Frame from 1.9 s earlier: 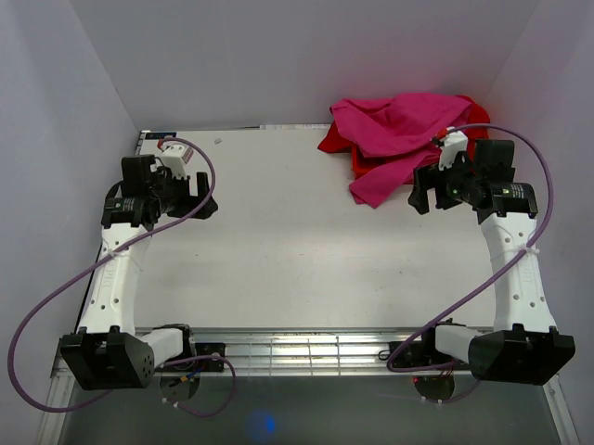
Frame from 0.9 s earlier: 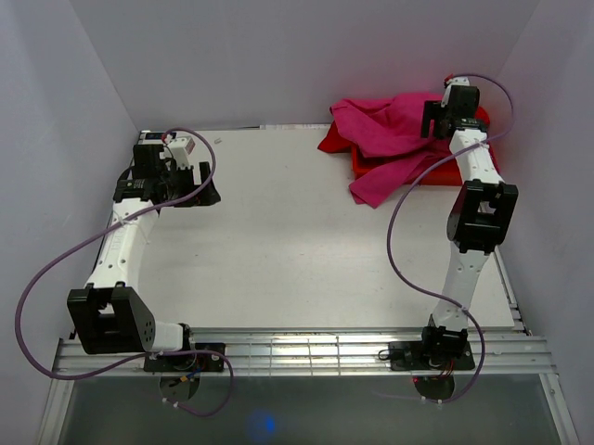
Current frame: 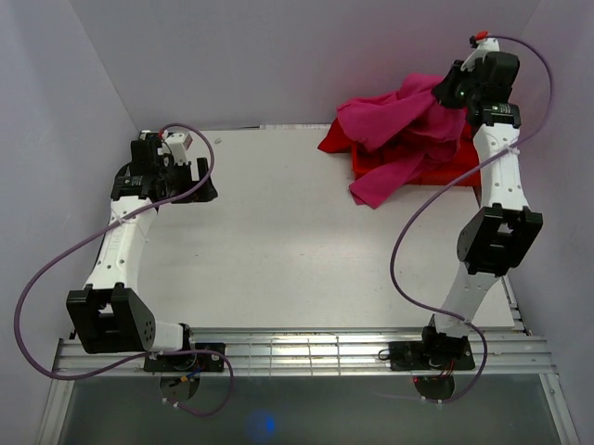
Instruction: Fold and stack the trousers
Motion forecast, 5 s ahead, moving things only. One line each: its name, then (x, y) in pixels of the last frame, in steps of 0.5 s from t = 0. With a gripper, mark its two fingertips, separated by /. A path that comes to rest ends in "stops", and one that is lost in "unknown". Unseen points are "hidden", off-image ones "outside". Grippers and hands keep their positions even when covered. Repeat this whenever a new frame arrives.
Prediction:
pink trousers: (406, 131) (396, 114) (346, 122) (314, 181) (300, 218) (291, 223) (264, 225) (259, 225) (260, 218) (249, 219) (224, 223)
robot's left gripper: (188, 194)/(216, 194) (186, 181)/(214, 182) (197, 170)/(223, 180) (206, 203)/(229, 210) (225, 240)/(246, 247) (241, 253)/(247, 257) (178, 238)/(181, 240) (172, 223)/(190, 240) (181, 269)/(191, 280) (188, 240)/(188, 240) (197, 222)/(197, 222)
robot's right gripper: (436, 90)/(437, 90) (422, 37)/(423, 37) (365, 51)/(365, 51) (290, 177)/(291, 177) (307, 194)/(307, 194) (324, 208)/(347, 200) (358, 241)/(377, 226) (363, 245)/(378, 227) (371, 232)/(372, 231) (366, 185)/(366, 184) (288, 203)/(288, 202)

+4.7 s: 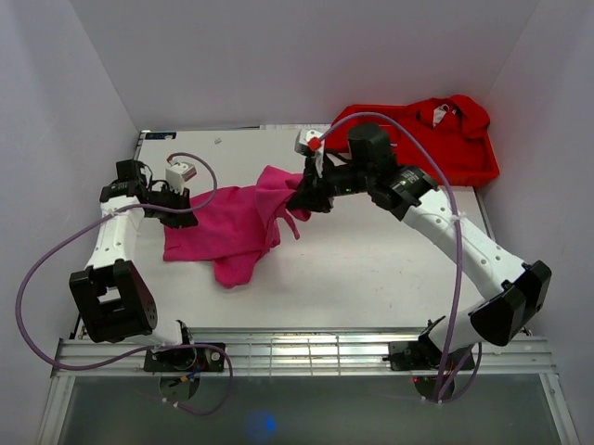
pink trousers: (236, 224) (214, 223) (204, 233) (206, 246) (204, 239) (201, 224) (193, 201) (187, 200) (183, 199) (189, 195) (225, 199)
robot's left gripper: (197, 222)/(197, 222) (184, 245)/(195, 244) (176, 195)/(187, 197) (182, 202)/(196, 210) (207, 207)/(208, 208) (189, 165)/(190, 165) (176, 147)/(176, 146) (168, 151)/(169, 151) (132, 167)/(132, 166) (104, 167)/(104, 167) (105, 163)/(106, 163)
robot's right gripper: (287, 203)/(287, 203) (210, 176)/(210, 176) (223, 190)/(223, 190) (215, 192)/(216, 192) (204, 197)/(205, 195) (289, 160)/(306, 158) (230, 257)/(248, 256) (236, 242)/(239, 241) (263, 185)/(263, 185) (292, 133)/(292, 133) (295, 111)/(302, 94)

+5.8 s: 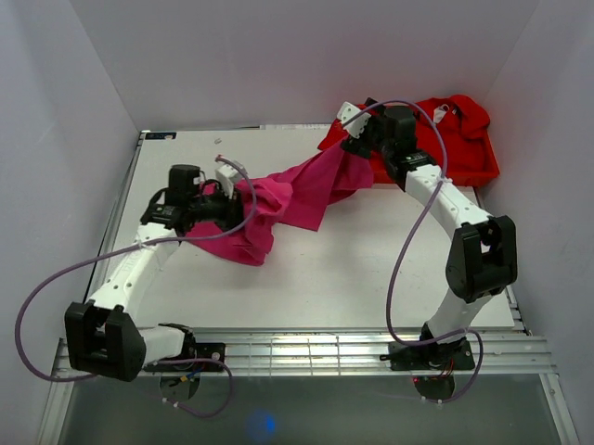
pink trousers: (278, 204) (274, 223) (275, 228) (277, 228) (280, 224) (274, 222) (257, 226) (257, 226) (257, 226) (261, 225) (256, 225)
robot's left gripper: (254, 220)/(255, 221) (290, 248)/(304, 261) (233, 198)/(255, 206) (176, 209)/(198, 207) (176, 219)/(197, 217) (186, 218)/(186, 218) (163, 232)/(163, 232) (149, 237)/(149, 237) stops
robot's right gripper: (354, 138)/(371, 112) (375, 216)/(384, 190) (397, 209)/(410, 185) (367, 252)/(387, 245) (345, 259)/(363, 253) (378, 235)/(378, 235) (407, 214)/(407, 214) (361, 265)/(368, 234) (416, 235)/(440, 227) (393, 253)/(404, 259) (417, 221)/(417, 221)

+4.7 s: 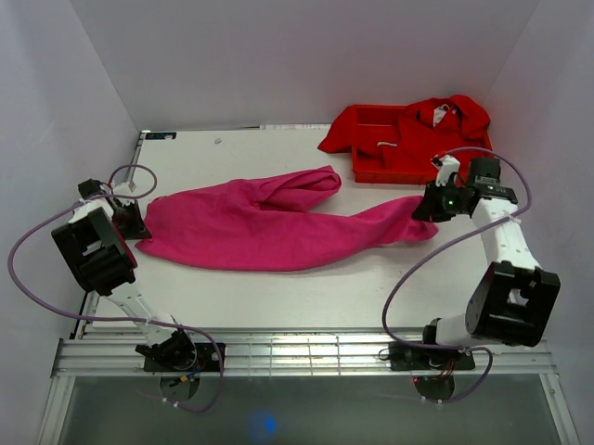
pink trousers: (265, 223) (248, 226) (251, 228) (256, 230) (257, 231) (257, 236) (261, 242) (268, 245) (273, 252) (277, 260) (278, 261)
robot's left gripper: (149, 237)/(149, 237) (148, 237)/(148, 237) (148, 237)/(148, 237) (148, 237)/(148, 237) (147, 237)/(147, 237) (118, 254)/(118, 254) (137, 231)/(158, 238) (215, 274)/(220, 290) (217, 274)/(217, 274) (202, 259)/(202, 259) (190, 285)/(194, 295)
robot's right gripper: (412, 216)/(412, 216) (342, 281)/(357, 263) (355, 207)/(373, 189) (355, 231)/(368, 224) (384, 239)/(384, 239) (436, 270)/(436, 270) (448, 259)/(448, 259) (458, 221)/(458, 221) (455, 216)/(455, 216) (462, 251)/(462, 251) (442, 251)/(457, 237)

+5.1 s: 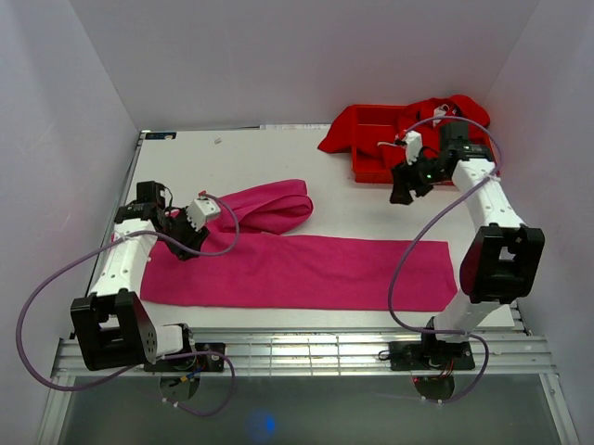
pink trousers: (278, 261) (276, 261) (274, 261) (274, 261) (274, 257) (270, 260) (266, 263) (264, 266) (259, 273) stops
robot's left gripper: (191, 242)/(199, 254) (174, 233)/(187, 234) (172, 238)/(185, 237) (172, 240)/(173, 240) (177, 237)/(177, 237) stops
robot's right gripper: (391, 201)/(405, 190) (321, 208)/(335, 212) (285, 218)/(296, 223) (294, 222)/(294, 222) (334, 187)/(334, 186) (289, 176)/(290, 175) (222, 226)/(222, 226) (218, 273)/(218, 272) (250, 316)/(244, 291) (261, 221)/(266, 206) (268, 240)/(278, 242)

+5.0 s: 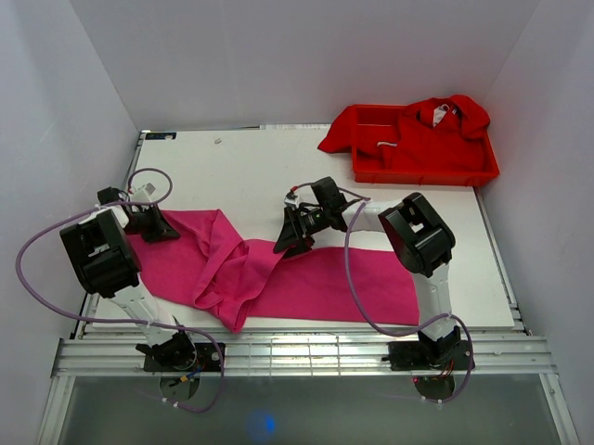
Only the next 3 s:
pink trousers: (259, 272) (267, 266) (275, 260) (283, 254) (289, 262) (296, 270) (296, 270)
robot's left gripper: (178, 237)/(178, 237) (178, 237)/(178, 237) (177, 237)/(177, 237) (177, 237)/(177, 237) (177, 242)/(177, 242) (153, 227)/(172, 230) (161, 226)/(176, 229)
robot's right gripper: (273, 251)/(280, 256) (272, 237)/(273, 237) (356, 188)/(357, 188) (452, 211)/(453, 212) (454, 239)/(455, 239) (436, 246)/(454, 250) (388, 245)/(401, 241)

